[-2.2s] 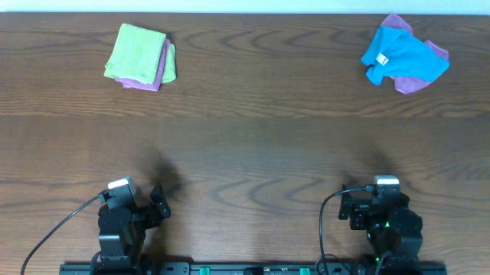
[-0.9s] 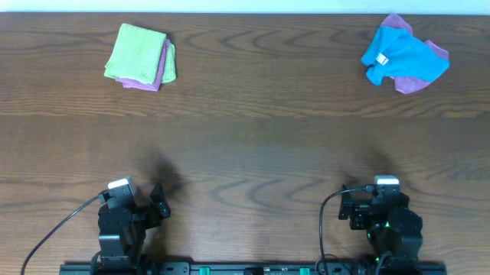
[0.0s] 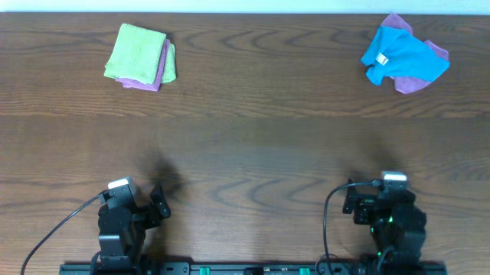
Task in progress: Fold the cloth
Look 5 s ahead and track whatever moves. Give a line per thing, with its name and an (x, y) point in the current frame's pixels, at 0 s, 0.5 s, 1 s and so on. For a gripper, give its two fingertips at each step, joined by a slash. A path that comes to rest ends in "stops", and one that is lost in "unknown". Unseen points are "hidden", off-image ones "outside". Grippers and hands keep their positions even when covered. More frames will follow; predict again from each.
blue cloth: (403, 57) (403, 57) (403, 57) (403, 57) (400, 57) (399, 55) (385, 61) (345, 91) (300, 142) (265, 142) (275, 128)
robot's right gripper: (352, 180)/(392, 183) (387, 121)/(430, 134) (413, 63)/(454, 79) (407, 56)/(440, 71) (404, 49)/(435, 64) (413, 63)/(413, 63) (423, 32)/(423, 32) (363, 68)/(363, 68) (322, 136)/(322, 136) (272, 121)/(272, 121) (294, 118)/(316, 111)

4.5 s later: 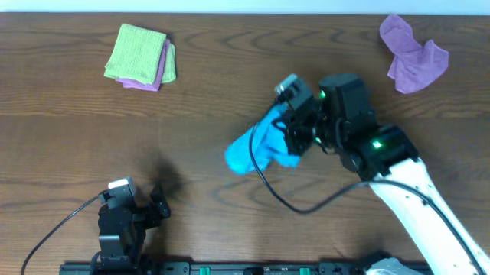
blue cloth: (265, 142) (275, 128) (279, 123) (280, 122) (280, 122) (281, 123) (284, 127) (291, 134) (296, 136) stops
robot's left gripper: (127, 191)/(161, 182) (127, 191)/(161, 182) (127, 191)/(161, 182) (127, 191)/(161, 182) (127, 191)/(161, 182) (127, 191)/(161, 182) (137, 186)/(165, 173) (159, 183)/(169, 166) (176, 185)/(184, 167) (181, 172)/(203, 151) (210, 151)/(236, 134)
robot's right gripper: (272, 121)/(272, 121) (294, 118)/(316, 111) (304, 126)/(338, 118) (298, 154)/(323, 140) (296, 154)/(317, 143) (304, 151)/(304, 151) (320, 133)/(320, 133) (324, 159)/(334, 153) (319, 156)/(349, 156) (332, 136)/(356, 147) (350, 146)/(367, 161)

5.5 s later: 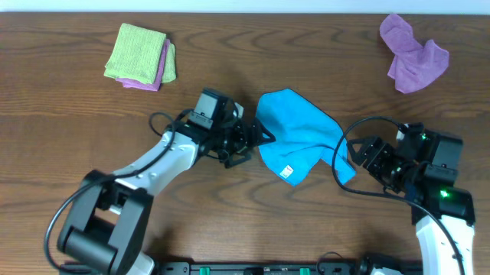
robot's left gripper: (254, 155)/(276, 139) (271, 173)/(293, 155) (281, 181)/(303, 163) (283, 181)/(306, 163) (294, 177)/(306, 165) (293, 175)/(303, 167) (293, 172)/(301, 167) (290, 170)/(298, 167) (288, 168)/(301, 160) (296, 162)/(297, 162) (256, 155)/(256, 155)
robot's right gripper: (349, 142)/(367, 158) (350, 138)/(369, 153) (350, 137)/(369, 153) (350, 137)/(369, 153) (350, 137)/(369, 152) (350, 137)/(369, 153) (348, 137)/(367, 152) (345, 141)/(363, 156) (345, 141)/(362, 156) (343, 142)/(360, 157) (341, 148)/(359, 161)

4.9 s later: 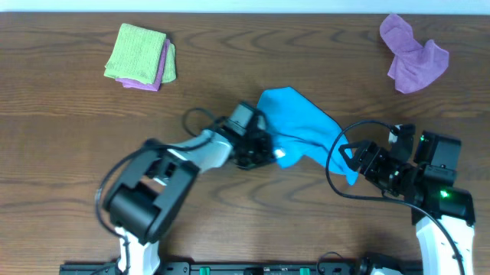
blue cloth: (302, 133) (274, 140) (269, 141) (269, 141) (269, 141) (269, 141) (270, 141) (270, 142) (270, 142) (270, 142) (264, 136)
robot's left gripper: (275, 159)/(275, 159) (218, 154)/(219, 154) (213, 156)/(214, 155) (216, 156)/(216, 156) (203, 159)/(215, 154) (205, 153)/(217, 148) (215, 150)/(227, 145) (229, 149)/(230, 149) (227, 144)/(227, 144) (229, 148)/(229, 148) (224, 140)/(225, 139)
robot's right gripper: (341, 147)/(359, 161) (339, 161)/(359, 177) (319, 190)/(333, 205) (315, 188)/(325, 202) (312, 187)/(322, 201) (312, 187)/(321, 201) (312, 187)/(321, 201) (312, 187)/(321, 201) (310, 187)/(321, 199) (305, 175)/(315, 185) (308, 178)/(308, 178)

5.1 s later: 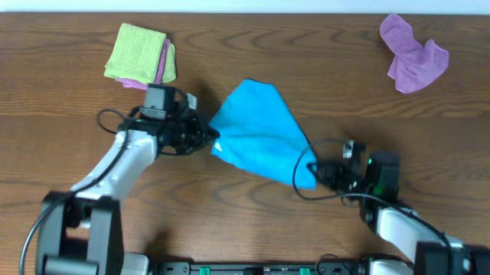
blue cloth: (262, 134) (263, 113) (264, 95) (263, 103) (261, 110) (261, 123) (261, 146) (259, 160) (258, 149) (257, 139) (256, 131)
robot's left gripper: (218, 132)/(218, 132) (210, 99)/(210, 99) (207, 66)/(207, 66) (211, 46)/(211, 45) (208, 100)/(208, 100) (206, 128)/(206, 128) (209, 165)/(210, 165) (207, 186)/(208, 186) (209, 150)/(210, 149) (205, 122)/(206, 122) (209, 115)/(209, 115)
robot's right gripper: (308, 162)/(308, 162) (319, 100)/(319, 100) (322, 84)/(322, 84) (323, 55)/(323, 55) (315, 103)/(315, 103) (313, 131)/(313, 131) (312, 168)/(312, 168) (311, 185)/(311, 185) (314, 154)/(314, 154) (307, 136)/(307, 136) (308, 127)/(308, 127)

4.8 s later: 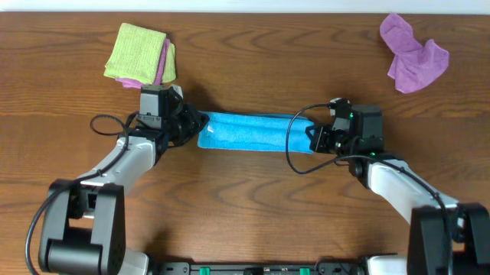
robot's left gripper: (208, 116)/(208, 115) (209, 112)/(209, 112) (204, 112)/(207, 109) (190, 107)/(200, 95) (204, 92)/(205, 92) (210, 109)/(210, 108) (217, 120)/(217, 120) stops
robot's right gripper: (308, 130)/(308, 130) (307, 123)/(307, 123) (306, 115)/(314, 117) (305, 118)/(320, 121) (322, 116)/(339, 126) (316, 121)/(330, 134) (301, 126)/(315, 139) (297, 128)/(311, 141) (306, 124)/(319, 136) (304, 132)/(318, 143) (292, 127)/(302, 132)

